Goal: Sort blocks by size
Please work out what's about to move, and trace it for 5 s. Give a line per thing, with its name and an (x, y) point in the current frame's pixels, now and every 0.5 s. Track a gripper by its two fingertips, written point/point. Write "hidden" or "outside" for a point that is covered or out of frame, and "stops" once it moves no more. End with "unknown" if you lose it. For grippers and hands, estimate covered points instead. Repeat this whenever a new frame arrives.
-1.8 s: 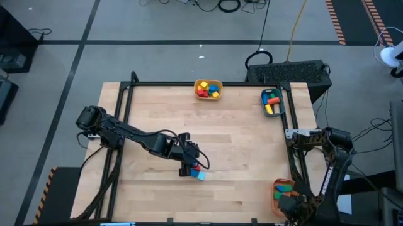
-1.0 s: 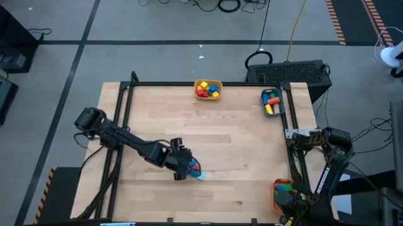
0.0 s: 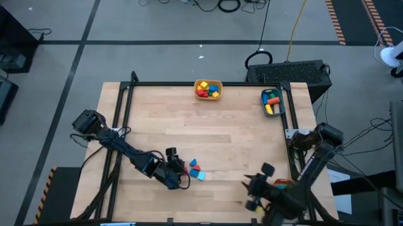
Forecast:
red block: (184, 172) (183, 173) hidden hidden hidden (193, 174) (195, 175) (197, 177) (198, 178) (199, 180) (205, 182)
robot's left gripper: (185, 163)/(186, 173) (183, 167)/(178, 176) (185, 169)/(181, 177) (184, 171)/(181, 176) (187, 170)/(185, 174) (195, 173)/(194, 177) (199, 177)/(198, 181) (199, 179)/(197, 183) (201, 177)/(199, 180) (201, 179)/(199, 183) (199, 177)/(196, 184)
robot's right gripper: (242, 181)/(245, 176) (230, 177)/(232, 171) (229, 175)/(231, 169) (218, 179)/(220, 174) (210, 181)/(212, 176) (204, 181)/(205, 176) (204, 183)/(203, 178) (202, 180)/(199, 174) (201, 181)/(198, 175) (199, 180)/(198, 177) (202, 186)/(201, 182)

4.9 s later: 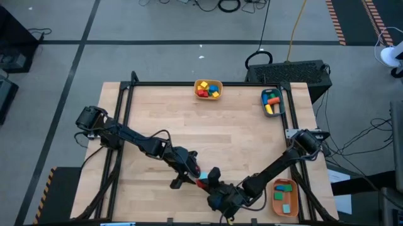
red block: (201, 183) (220, 179) (236, 175) (245, 175) hidden hidden hidden hidden hidden hidden hidden
blue block: hidden hidden hidden hidden (193, 163) (193, 163) (193, 163) (193, 162) (194, 161) (197, 159) (201, 156)
robot's left gripper: (199, 177)/(196, 184) (204, 160)/(204, 168) (204, 159)/(204, 167) (204, 158)/(204, 166) (201, 155)/(201, 163) (200, 156)/(200, 164) (199, 163)/(198, 171) (194, 169)/(192, 177) (194, 158)/(194, 165) (194, 157)/(195, 164) (194, 153)/(196, 160)
robot's right gripper: (201, 185)/(200, 181) (218, 181)/(218, 176) (235, 177)/(236, 172) (249, 180)/(250, 174) (267, 188)/(269, 182) (283, 199)/(285, 194) (285, 202)/(288, 195) (284, 195)/(289, 187) (280, 194)/(285, 187) (277, 196)/(282, 188) (277, 196)/(282, 188)

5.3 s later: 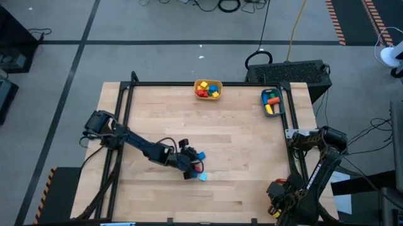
blue block: (201, 156) (203, 154) (203, 156) (202, 157) (205, 162) (210, 168) (211, 171) (213, 172) (213, 173) (216, 176) (224, 178)
robot's left gripper: (199, 155)/(200, 162) (200, 149)/(204, 160) (202, 152)/(205, 160) (202, 154)/(204, 159) (207, 158)/(208, 163) (213, 169)/(212, 174) (216, 171)/(213, 176) (217, 171)/(215, 177) stops
robot's right gripper: (276, 196)/(282, 188) (274, 196)/(279, 188) (271, 195)/(276, 187) (250, 187)/(253, 177) (231, 179)/(233, 170) (217, 182)/(217, 173) (214, 176)/(213, 169) (212, 173)/(211, 168) (212, 173)/(211, 169) (214, 177)/(213, 174) (226, 180)/(226, 176)

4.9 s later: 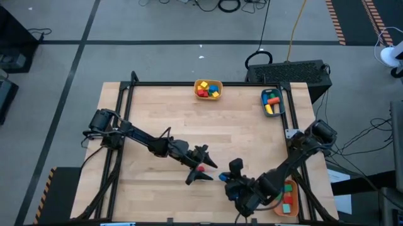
robot's left gripper: (218, 168)/(213, 180) (216, 164)/(213, 176) (216, 164)/(213, 175) (216, 164)/(213, 175) (215, 166)/(212, 178) (214, 168)/(212, 180) (214, 168)/(211, 180) (211, 166)/(209, 177) (201, 171)/(200, 182) (197, 164)/(195, 176) (194, 168)/(192, 180)
robot's right gripper: (223, 178)/(223, 174) (243, 190)/(243, 186) (263, 197)/(263, 193) (277, 201)/(277, 197) (285, 202)/(285, 198) (289, 206)/(289, 202) (289, 202)/(291, 195) (291, 202)/(293, 193) (276, 198)/(278, 190) (273, 196)/(275, 188) (269, 194)/(271, 186)

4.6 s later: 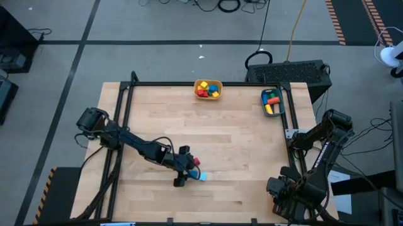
blue block: (195, 175) (195, 174) (195, 174) (195, 173) (195, 172) (196, 170) (196, 170) (196, 171) (199, 176) (203, 182) (206, 184)
robot's left gripper: (196, 165)/(194, 177) (194, 168)/(192, 180) (194, 171)/(192, 179) (195, 171)/(194, 177) (195, 168)/(194, 176) (195, 166)/(195, 174) (196, 166)/(196, 174) (196, 168)/(196, 173) (198, 174)/(197, 179) (205, 181)/(203, 187) (210, 183)/(207, 189)
robot's right gripper: (273, 196)/(275, 188) (267, 193)/(269, 185) (254, 190)/(256, 181) (239, 188)/(241, 179) (226, 184)/(228, 176) (223, 185)/(226, 176) (222, 186)/(225, 177) (220, 186)/(223, 178) (211, 190)/(212, 182) (209, 190)/(208, 183) (208, 186)/(206, 180)

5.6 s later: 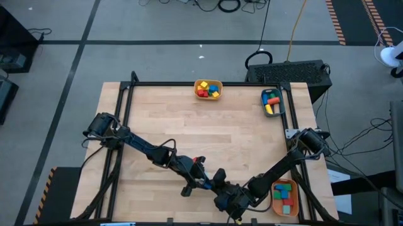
blue block: (207, 184) (207, 186) (220, 188) (245, 188) (270, 189) (281, 188) (281, 187) hidden hidden hidden hidden
robot's left gripper: (210, 184)/(208, 189) (211, 182)/(206, 193) (209, 180)/(204, 191) (208, 172)/(205, 184) (207, 171)/(205, 183) (207, 171)/(205, 182) (207, 167)/(206, 179) (206, 167)/(205, 179) (203, 166)/(201, 177) (202, 168)/(199, 179) (205, 171)/(202, 182)
robot's right gripper: (207, 185)/(206, 181) (206, 186)/(205, 184) (219, 188)/(218, 185) (244, 201)/(243, 197) (277, 216)/(277, 212) (290, 204)/(290, 200) (290, 203)/(290, 200) (288, 198)/(288, 191) (283, 192)/(284, 183) (275, 193)/(276, 184) (268, 193)/(269, 184)

